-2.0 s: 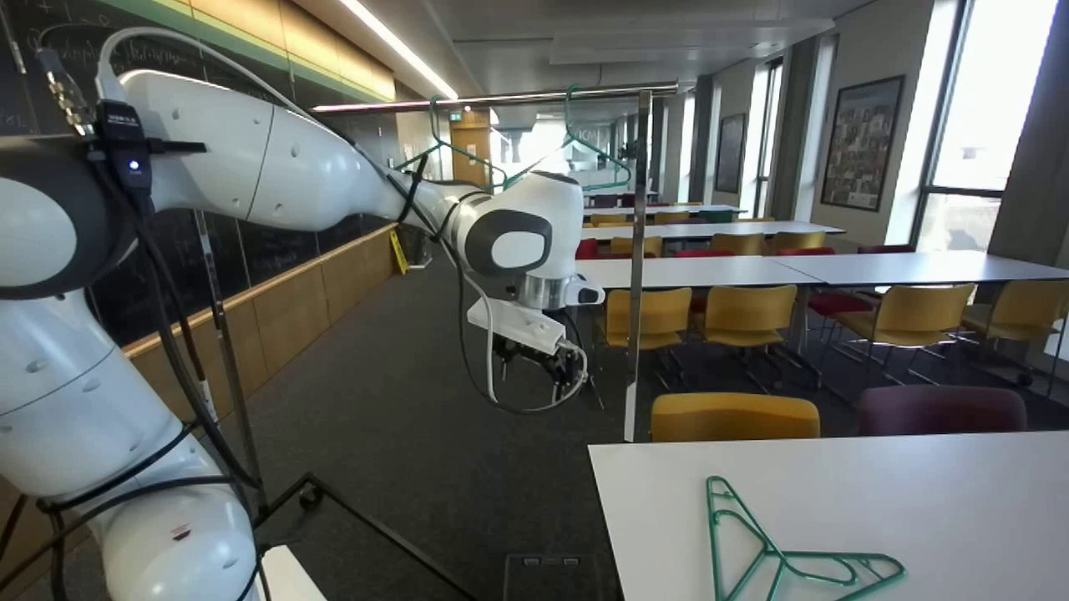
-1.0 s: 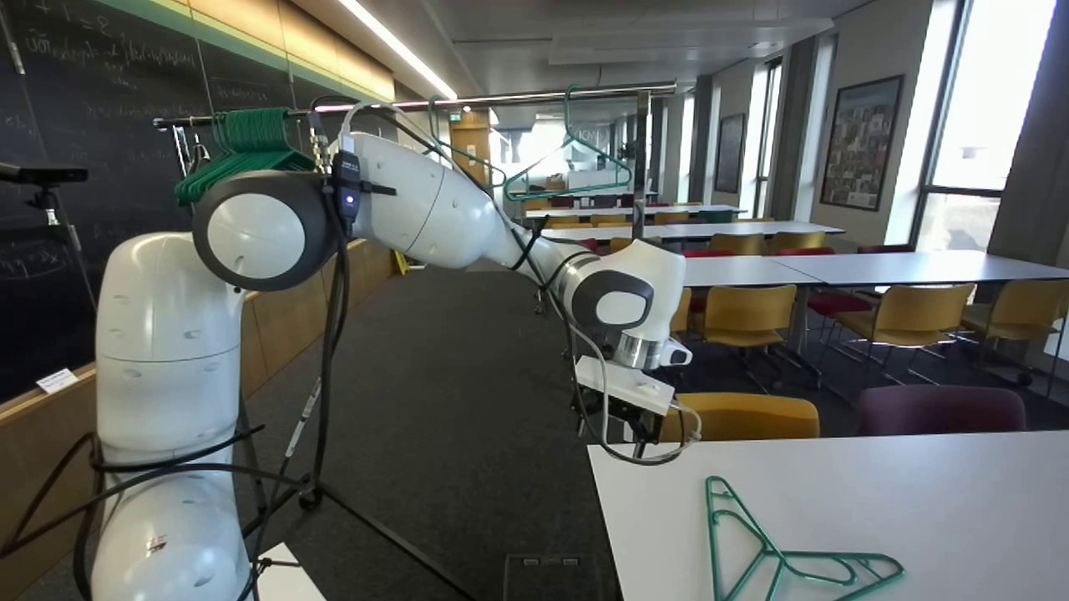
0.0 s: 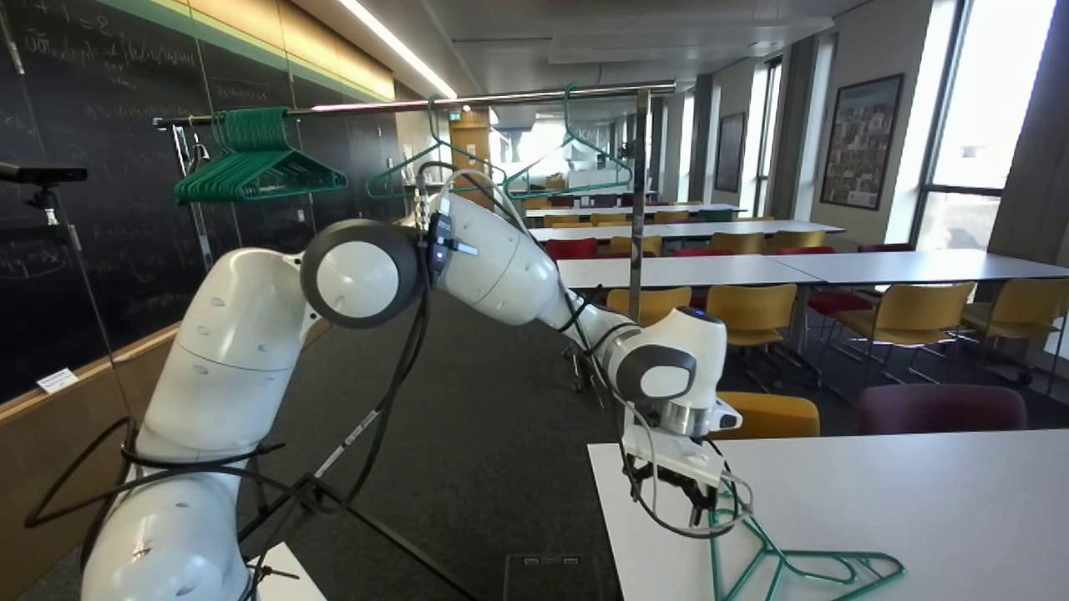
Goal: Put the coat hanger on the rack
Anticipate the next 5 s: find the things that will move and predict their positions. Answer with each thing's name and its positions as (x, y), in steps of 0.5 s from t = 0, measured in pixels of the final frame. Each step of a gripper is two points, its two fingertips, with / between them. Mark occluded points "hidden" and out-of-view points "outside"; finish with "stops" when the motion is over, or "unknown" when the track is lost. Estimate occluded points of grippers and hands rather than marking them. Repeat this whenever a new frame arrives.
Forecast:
gripper: (692, 523)/(639, 501) (741, 570)/(684, 550) (744, 571)/(688, 551) (738, 588)/(682, 567) outside/(684, 588) outside/(675, 597) outside outside outside outside outside

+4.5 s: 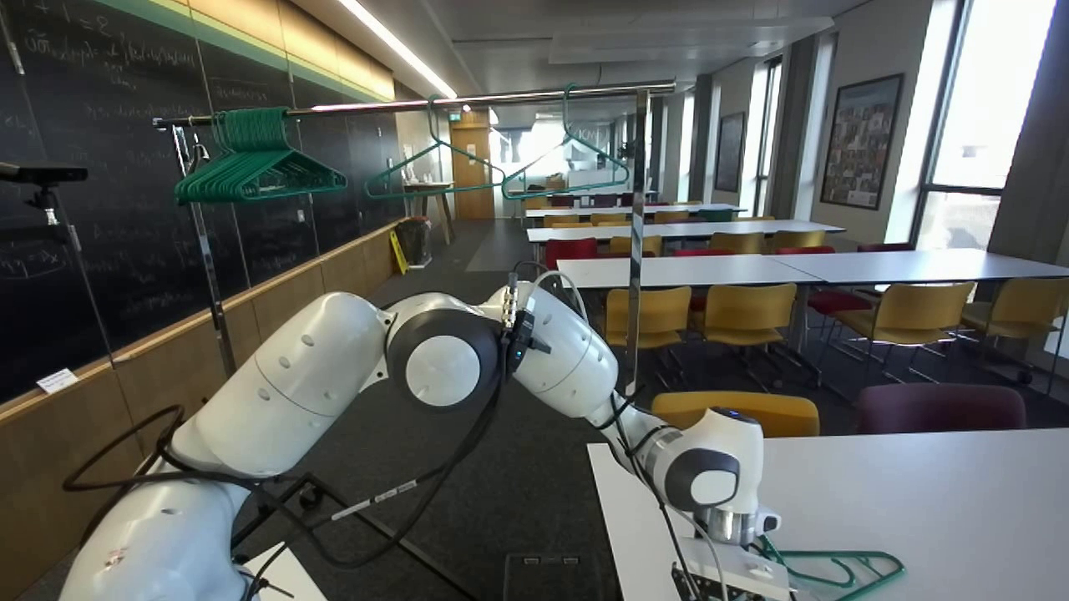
green plastic coat hanger: (752, 558) (767, 569) (767, 569) (767, 569) (764, 566) (763, 564) (764, 565) (766, 560) (768, 543) (771, 525) (731, 467)
green plastic coat hanger: (802, 578) (821, 589) stops
gripper: outside outside outside outside outside outside outside outside outside outside (698, 548)/(692, 548)

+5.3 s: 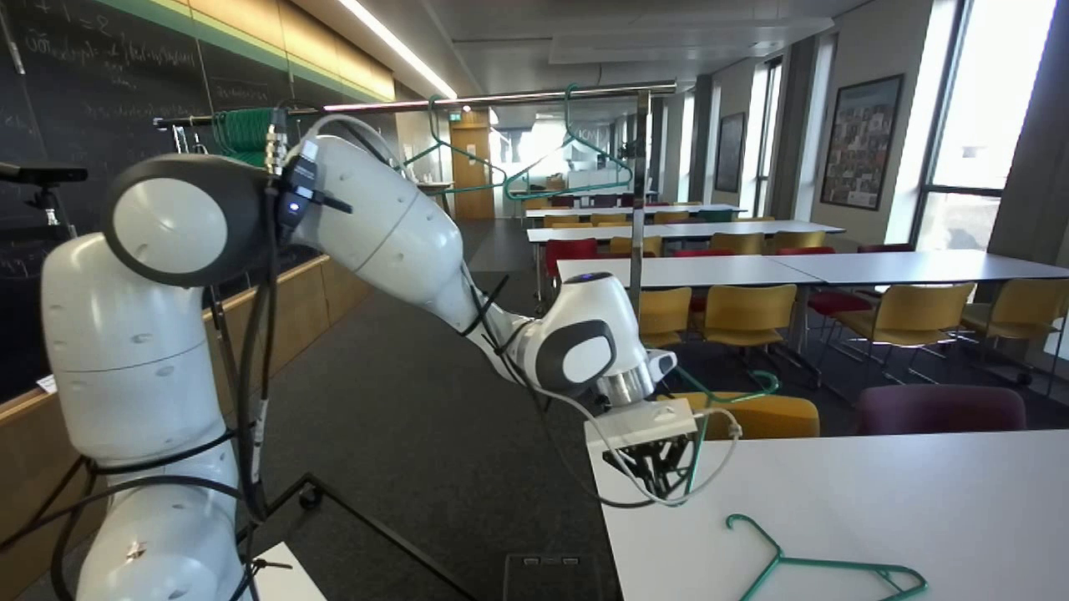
green plastic coat hanger: (690, 416) (620, 354) (602, 307) (593, 272) (611, 256) (629, 261) (633, 252) (629, 229) (625, 212) (625, 201) (626, 179)
gripper: (667, 495)/(661, 496) (613, 435)/(608, 437) (601, 381)/(597, 384) (596, 339)/(593, 342) (611, 319)/(610, 323) (628, 340)/(627, 345) (632, 329)/(631, 333) (624, 297)/(624, 302) (618, 287)/(617, 291) (621, 279)/(621, 283) (625, 231)/(625, 236)

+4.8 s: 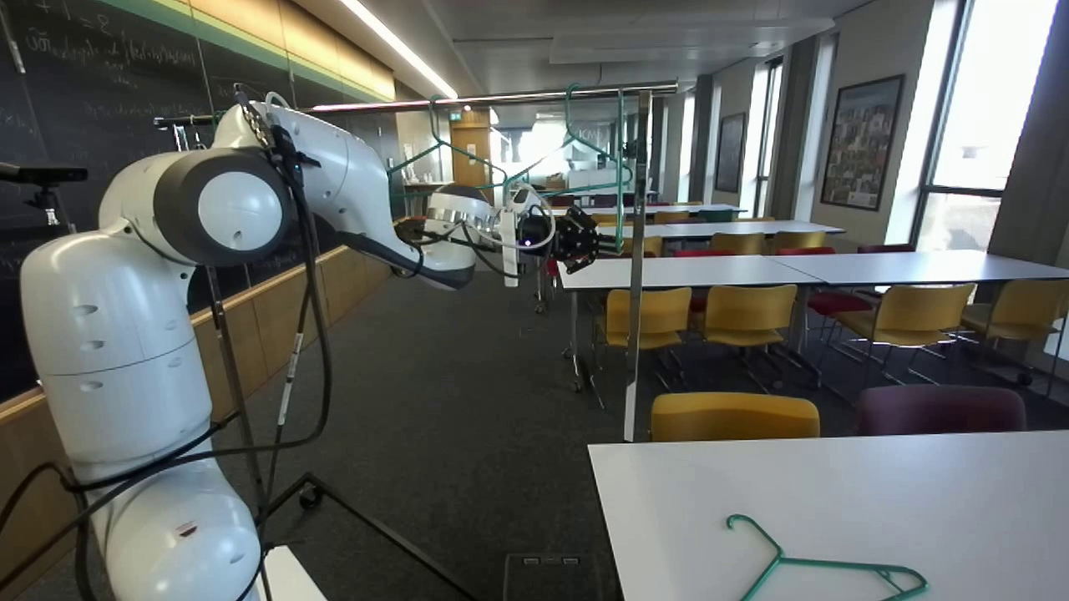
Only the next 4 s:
green plastic coat hanger: (621, 180) (634, 177) (633, 169) (631, 160) (629, 155) (627, 162) (621, 164) stops
gripper: (623, 244)/(622, 248) (637, 223)/(637, 228) (641, 174)/(641, 180) (636, 141)/(636, 146) (642, 155)/(642, 159) (640, 157)/(641, 172) (611, 167)/(601, 208) (588, 234)/(560, 265) (563, 319)/(527, 327)

